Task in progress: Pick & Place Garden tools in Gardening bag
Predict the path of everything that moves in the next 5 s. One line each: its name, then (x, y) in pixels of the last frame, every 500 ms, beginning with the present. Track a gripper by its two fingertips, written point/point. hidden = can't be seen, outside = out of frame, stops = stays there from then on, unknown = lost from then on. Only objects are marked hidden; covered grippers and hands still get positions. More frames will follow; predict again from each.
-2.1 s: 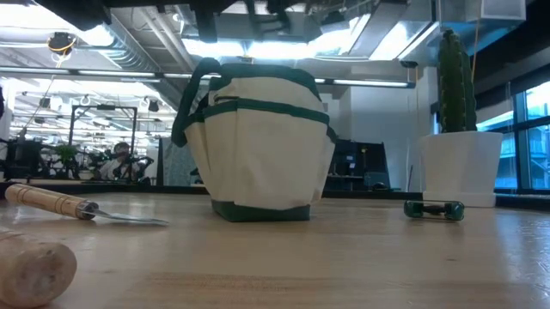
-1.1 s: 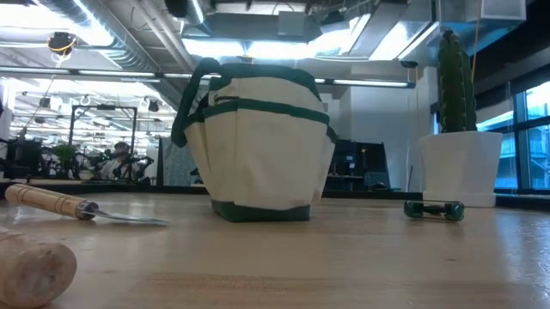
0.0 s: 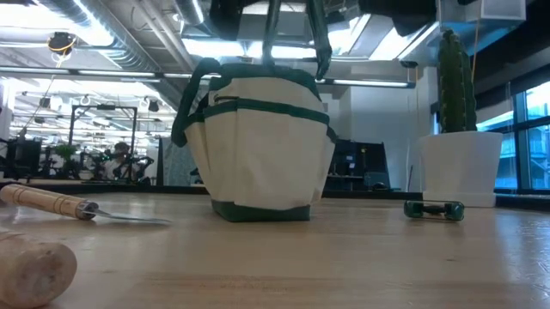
cream and green canvas gardening bag: (257, 143) (256, 144) (255, 144) (253, 145) (255, 146) (244, 146) (238, 147) (232, 146) (235, 146) (238, 147) (240, 147)
pointed green-handled garden snips: (293, 10) (287, 43) (280, 45) (274, 52) (284, 67) (271, 73) (263, 84) (255, 82) (256, 84) stops
robot's left gripper: outside (305, 16)/(306, 12) (295, 20)/(296, 17) (293, 25)/(294, 23) (302, 63)/(303, 61) (286, 77)/(287, 75) (277, 95)/(278, 94) (273, 81)/(278, 74) (281, 59)/(286, 51) (278, 68)/(279, 67) (271, 80)/(272, 79)

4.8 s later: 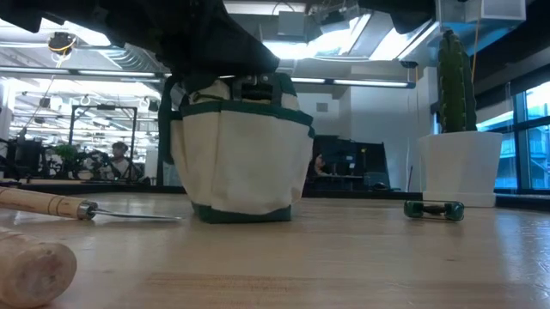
cream and green canvas gardening bag: (240, 147) (239, 147) (239, 147) (238, 146) (237, 145) (238, 145) (239, 145) (244, 144) (260, 144) (278, 144) (280, 145)
pointed green-handled garden snips: (258, 87) (255, 87) (252, 87) (250, 87) (249, 87) (250, 87) (250, 86) (249, 84) (245, 85) (241, 92) (240, 93)
robot's left gripper: (273, 75)/(274, 73) (267, 90)/(268, 89) (262, 88)/(268, 82) (262, 2)/outside outside (173, 97)/(173, 97) (154, 150)/(154, 150) (182, 161)/(182, 161) (224, 161)/(225, 161) (233, 162)/(233, 163) (187, 109)/(187, 109)
robot's right gripper: outside/(359, 0) outside/(359, 0) outside/(359, 0) outside/(359, 1) (387, 64)/(355, 81) (339, 138)/(339, 139) (319, 151)/(319, 151) (306, 165)/(306, 165) (298, 141)/(298, 141) (298, 135)/(298, 135) (326, 156)/(326, 156)

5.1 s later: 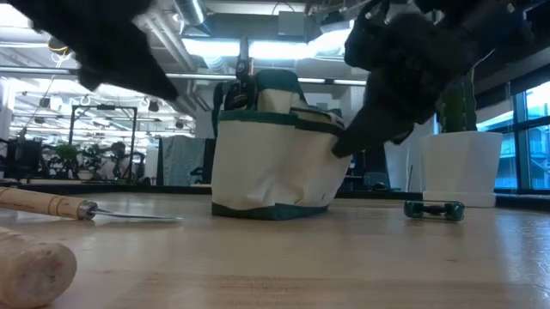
cream and green canvas gardening bag: (280, 145) (282, 146) (282, 146) (283, 147) (283, 148) (276, 150) (262, 150) stops
pointed green-handled garden snips: (241, 94) (244, 94) (248, 94) (249, 95) (247, 95) hidden (203, 112) stops
robot's left gripper: (176, 98)/(176, 98) (190, 90)/(190, 90) (264, 108)/(264, 108) (295, 149)/(295, 149) (270, 165)/(270, 165) (234, 152)/(234, 152) (181, 166)/(181, 166) (175, 158)/(175, 158) (173, 143)/(173, 143) (139, 89)/(139, 89) (130, 95)/(130, 95)
robot's right gripper: (335, 155)/(335, 155) (350, 156)/(350, 156) (357, 158)/(357, 158) (325, 146)/(325, 146) (321, 149)/(321, 149) (326, 149)/(326, 149) (330, 124)/(330, 124) (356, 127)/(356, 127) (364, 127)/(364, 127) (388, 133)/(388, 133) (474, 158)/(479, 165)

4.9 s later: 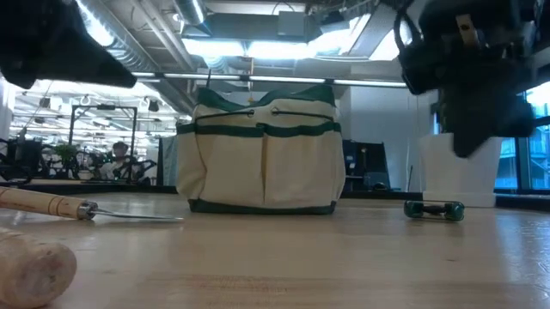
robot's left gripper: (133, 84)/(133, 84) (132, 98)/(132, 98) (144, 113)/(144, 113) (125, 103)/(125, 103) (128, 95)/(128, 95) (141, 114)/(141, 114) (196, 132)/(196, 132) (202, 146)/(202, 146) (194, 164)/(194, 164) (194, 173)/(194, 173) (205, 180)/(205, 180)
robot's right gripper: (458, 154)/(461, 158) (462, 166)/(489, 181) (395, 159)/(419, 171) (366, 132)/(377, 139) (365, 114)/(371, 125) (410, 44)/(409, 62) (472, 56)/(463, 70) (394, 115)/(394, 115) (347, 138)/(347, 138) (332, 175)/(332, 175) (320, 159)/(320, 159)

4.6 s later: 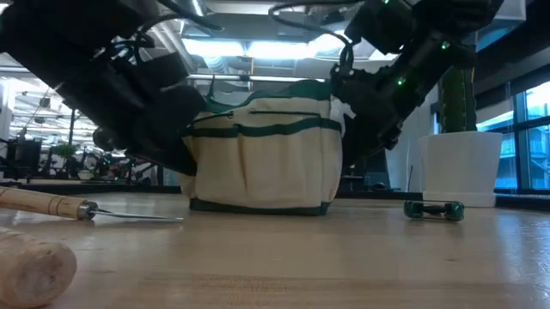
cream and green canvas gardening bag: (262, 149) (269, 148) (276, 146) (281, 145) (280, 144) (281, 142) (284, 140) (286, 140) (283, 140) (278, 140) (274, 140)
pointed green-handled garden snips: (209, 118) (216, 119) (223, 120) (228, 120) (227, 119) (233, 119) hidden hidden hidden hidden hidden
robot's left gripper: (195, 174)/(195, 174) (207, 180)/(207, 180) (221, 179)/(221, 179) (203, 152)/(203, 152) (198, 160)/(198, 160) (203, 149)/(203, 149) (220, 153)/(220, 153) (232, 155)/(232, 155) (242, 138)/(242, 138) (239, 123)/(239, 123) (226, 66)/(226, 66)
robot's right gripper: (329, 172)/(329, 172) (321, 158)/(321, 158) (324, 157)/(324, 157) (343, 173)/(343, 173) (349, 175)/(349, 175) (357, 172)/(357, 172) (359, 164)/(359, 164) (354, 154)/(354, 154) (346, 144)/(346, 144) (359, 149)/(359, 149) (370, 133)/(370, 134)

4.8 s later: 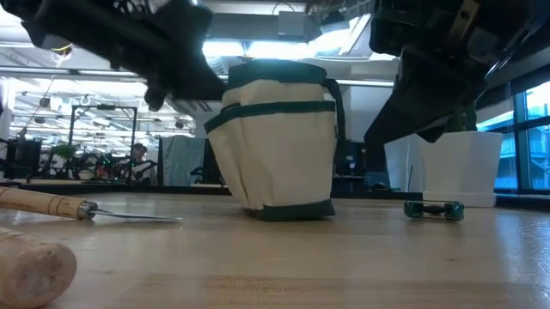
dark green pruning shears: (434, 209) (434, 209) (434, 209) (434, 209) (435, 210) (437, 210) (440, 210) (456, 209) (471, 207) (452, 157) (410, 74)
robot's left gripper: (234, 98)/(234, 98) (224, 5)/(224, 5) outside outside outside outside outside outside outside outside outside
robot's right gripper: (367, 144)/(367, 144) (404, 145)/(404, 147) (462, 179)/(481, 189) (445, 167)/(477, 172) (437, 187)/(470, 191) (438, 203)/(471, 205) (445, 219)/(476, 218) (462, 219)/(472, 218) (475, 218)/(478, 218) (490, 180)/(493, 179) (430, 85)/(432, 85)

